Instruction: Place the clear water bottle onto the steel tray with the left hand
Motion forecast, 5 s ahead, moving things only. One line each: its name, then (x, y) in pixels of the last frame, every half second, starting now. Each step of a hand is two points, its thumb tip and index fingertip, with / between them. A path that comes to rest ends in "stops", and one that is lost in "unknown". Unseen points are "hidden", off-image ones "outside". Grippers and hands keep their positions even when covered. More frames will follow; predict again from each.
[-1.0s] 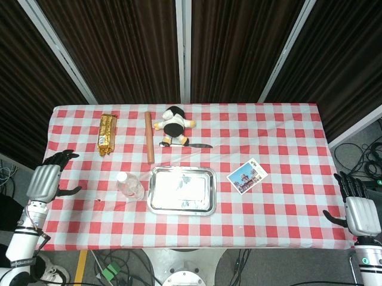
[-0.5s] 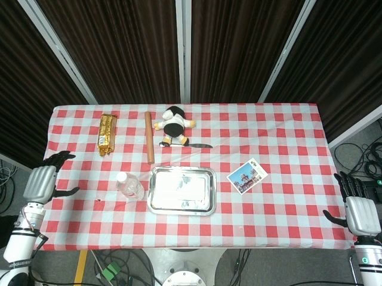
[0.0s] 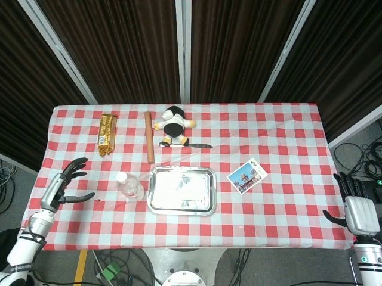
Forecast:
clear water bottle: (131, 187) (131, 187) (131, 187) (130, 188) (130, 188) (131, 167) (125, 164) (125, 150) (133, 145) (124, 150) (121, 153)
left hand: (95, 194)/(88, 159) (121, 203)/(118, 167) (137, 194)/(134, 159) (138, 194)/(139, 175) (140, 192)/(137, 181) (141, 172)/(139, 159) (135, 167)/(133, 156) (136, 154)/(134, 142) (145, 150)/(142, 135) (136, 154)/(135, 142) (131, 155)/(129, 144)

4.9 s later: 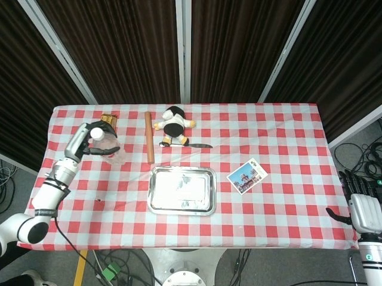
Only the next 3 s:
clear water bottle: (109, 147) (165, 176) (170, 185) (170, 188) (168, 189) (166, 190) (165, 191)
left hand: (119, 148)/(117, 137) (174, 182)/(174, 168) (181, 189)/(179, 176) (181, 193)/(179, 180) (179, 192)/(179, 175) (178, 188)/(181, 156) (180, 181)/(182, 144)

